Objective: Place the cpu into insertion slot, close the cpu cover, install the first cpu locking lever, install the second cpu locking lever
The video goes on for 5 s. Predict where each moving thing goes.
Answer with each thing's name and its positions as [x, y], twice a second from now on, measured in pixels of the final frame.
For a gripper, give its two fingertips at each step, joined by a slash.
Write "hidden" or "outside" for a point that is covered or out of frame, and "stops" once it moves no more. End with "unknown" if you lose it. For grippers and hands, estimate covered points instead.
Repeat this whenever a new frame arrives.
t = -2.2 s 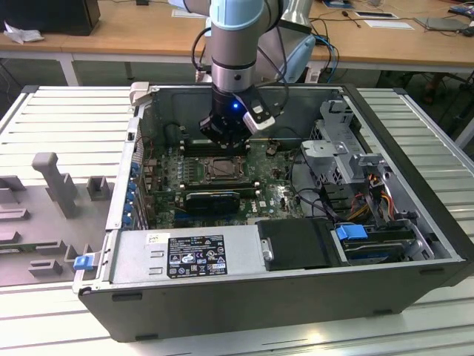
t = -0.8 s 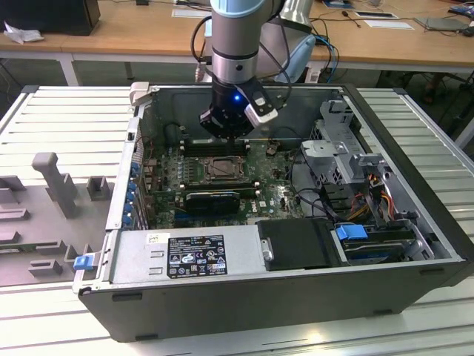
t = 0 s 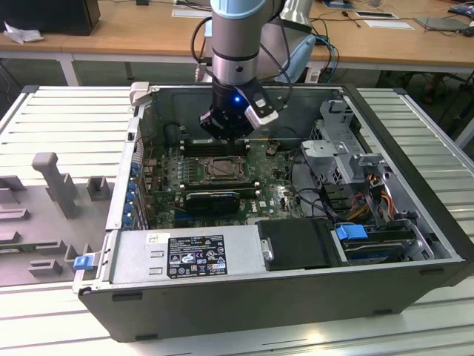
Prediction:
gripper: [230, 152]/[230, 152] [231, 156]/[231, 156] [232, 146]/[232, 146] [233, 159]/[232, 159] [232, 168]/[232, 168] [219, 173]/[219, 173] [216, 177]/[215, 177] [214, 181]/[213, 181] [212, 181]/[211, 181] [207, 181]/[206, 181] [204, 182]/[204, 182]

